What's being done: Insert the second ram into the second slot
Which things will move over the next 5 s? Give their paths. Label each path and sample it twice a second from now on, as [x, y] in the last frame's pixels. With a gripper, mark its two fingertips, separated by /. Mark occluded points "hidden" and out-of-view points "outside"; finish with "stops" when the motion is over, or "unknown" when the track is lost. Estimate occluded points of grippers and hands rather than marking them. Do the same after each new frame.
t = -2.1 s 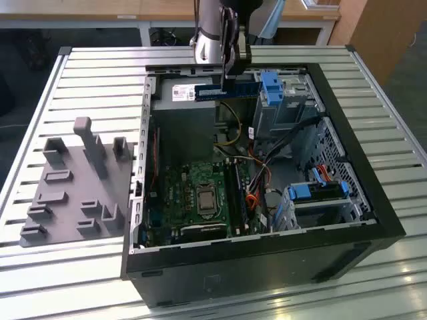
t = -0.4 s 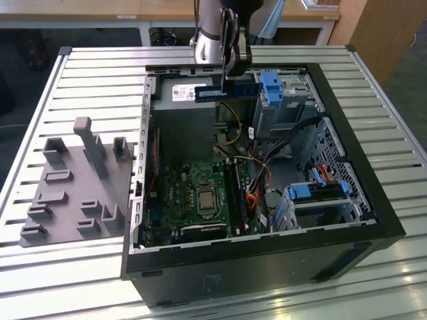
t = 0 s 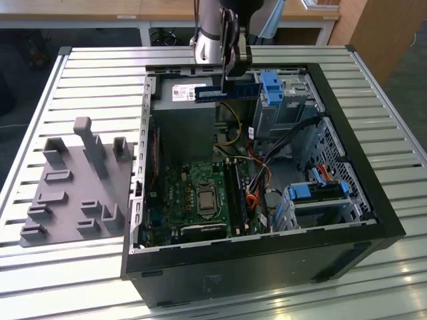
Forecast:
blue RAM stick: [228, 93] [228, 95] [229, 97] [229, 99] [229, 101] [230, 102] [230, 104] stops
black robot gripper: [228, 93]/[228, 90] [228, 95]/[228, 93] [229, 97]/[229, 94] [229, 99]/[229, 96] [229, 101]/[229, 98] [230, 102]/[230, 100] [230, 104]/[230, 102] stops

